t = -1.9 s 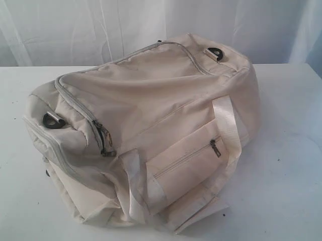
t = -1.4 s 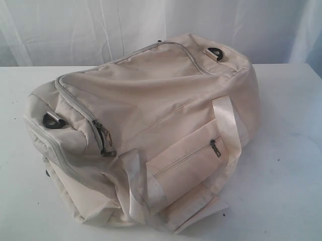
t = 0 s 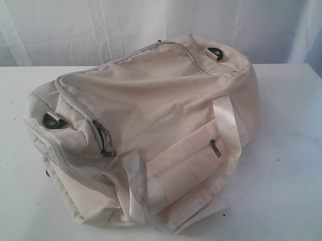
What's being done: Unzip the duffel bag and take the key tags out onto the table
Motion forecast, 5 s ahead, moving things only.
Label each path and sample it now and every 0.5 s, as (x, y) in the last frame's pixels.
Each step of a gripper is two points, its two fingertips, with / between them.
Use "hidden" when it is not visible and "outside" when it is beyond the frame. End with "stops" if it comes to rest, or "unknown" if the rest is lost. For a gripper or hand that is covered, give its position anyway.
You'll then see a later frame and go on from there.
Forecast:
beige duffel bag: (145, 132) (145, 132) (145, 132) (145, 132) (145, 132) (145, 132) (145, 132) (144, 131) (132, 136) (126, 151) (128, 158)
robot's left gripper: outside outside (44, 132)/(55, 113) (55, 147)/(65, 126) (59, 146)/(66, 123) (67, 137)/(69, 131) (67, 136)/(69, 131) (67, 136)/(69, 131) (54, 118)/(56, 113) (21, 105)/(23, 101) (23, 103)/(25, 99)
robot's right gripper: outside outside outside outside (222, 51)/(222, 51) (229, 47)/(229, 47) (274, 51)/(277, 52) (228, 69)/(245, 77) (221, 76)/(223, 77) (211, 90)/(212, 91) (219, 146)/(221, 147)

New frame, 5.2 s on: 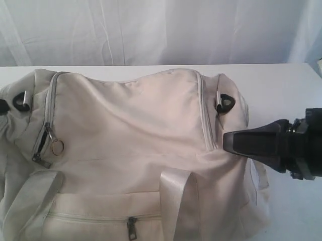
robot's left gripper: (24, 104)/(27, 100) (25, 93)/(34, 73) (26, 87)/(37, 74) (18, 59)/(26, 46) (14, 58)/(22, 53) (15, 80)/(29, 77) outside stops
robot's right gripper: (222, 139)/(230, 141) (237, 54)/(263, 57) (171, 84)/(194, 56) (96, 167)/(115, 132) (52, 148)/(77, 123) (54, 154)/(78, 130) (58, 154)/(81, 130) (53, 154)/(78, 131) stops

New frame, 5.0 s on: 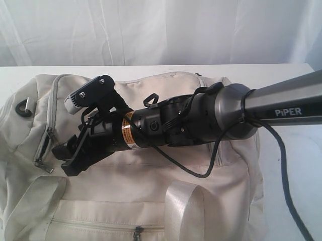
robot's left gripper: outside outside outside outside outside outside outside/(1, 159) outside/(6, 157) outside/(7, 158) outside outside/(17, 121)
robot's right gripper: (52, 153)/(77, 131) (52, 153)/(77, 131) (52, 154)/(77, 132) (52, 154)/(77, 132) (43, 154)/(69, 131) (45, 156)/(63, 137) (38, 158)/(42, 153) (41, 132)/(41, 131) (33, 104)/(34, 103) (14, 82)/(15, 81) (24, 78)/(24, 77)

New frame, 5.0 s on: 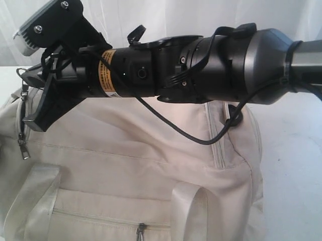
beige duffel bag: (131, 159) (131, 159) (131, 158) (131, 158) (131, 158) (130, 157) (130, 157) (130, 157) (130, 155) (130, 152) (130, 151)
robot's left gripper: outside/(17, 121) (31, 140)/(40, 136) (34, 137)/(37, 136) (33, 137)/(37, 135) (29, 125)/(33, 124) outside/(10, 67) (38, 71)/(59, 75) (71, 68)/(90, 73) (85, 71)/(88, 71) (73, 68)/(76, 68) (73, 66)/(76, 66)
robot's right gripper: (24, 78)/(24, 77) (37, 77)/(38, 76) (55, 47)/(56, 47) (69, 47)/(69, 47) (87, 49)/(87, 48) (80, 45)/(81, 45) (77, 45)/(78, 45) (77, 45)/(78, 45) (86, 46)/(87, 46) (113, 37)/(114, 36) (157, 38)/(158, 38)

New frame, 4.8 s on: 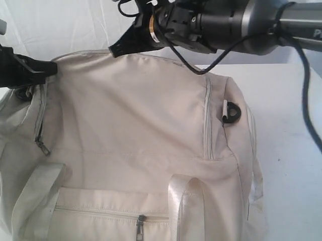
robot's left gripper: (73, 67)/(75, 67) (75, 66)/(77, 66) (74, 66)/(77, 67) (74, 67)/(77, 67) (76, 61)/(80, 62) (79, 41)/(90, 44) (163, 72)/(176, 97) (200, 75)/(209, 100) (197, 80)/(199, 83) (196, 65)/(198, 68) (199, 65)/(201, 68)
robot's right gripper: (139, 34)/(140, 33) (189, 41)/(190, 41) (225, 56)/(226, 56) (239, 91)/(240, 90) (243, 110)/(243, 109) (234, 84)/(235, 84) (220, 67)/(221, 67) (217, 65)/(218, 65) (221, 75)/(222, 74) (221, 114)/(222, 113) (221, 111)/(222, 110)

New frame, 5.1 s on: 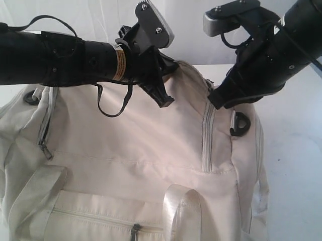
beige duffel bag: (132, 157) (132, 157) (132, 158) (132, 159) (133, 160) (134, 162) (136, 163) (134, 160) (133, 158) stops
robot's left gripper: (200, 66)/(203, 69) (205, 67)/(217, 94) (228, 79)/(234, 112) (231, 77)/(236, 111) (239, 87)/(241, 105) (243, 95)/(244, 101) (248, 91)/(249, 97) (243, 83)/(245, 88) (242, 80)/(243, 85) (227, 83)/(229, 87) (227, 83)/(229, 87)
robot's right gripper: (220, 105)/(220, 104) (229, 89)/(230, 89) (230, 90)/(231, 89) (235, 98)/(236, 98) (237, 101)/(237, 100) (240, 100)/(241, 99) (250, 98)/(251, 97) (241, 56)/(242, 56) (257, 44)/(257, 44) (261, 58)/(262, 58) (209, 104)/(228, 79)

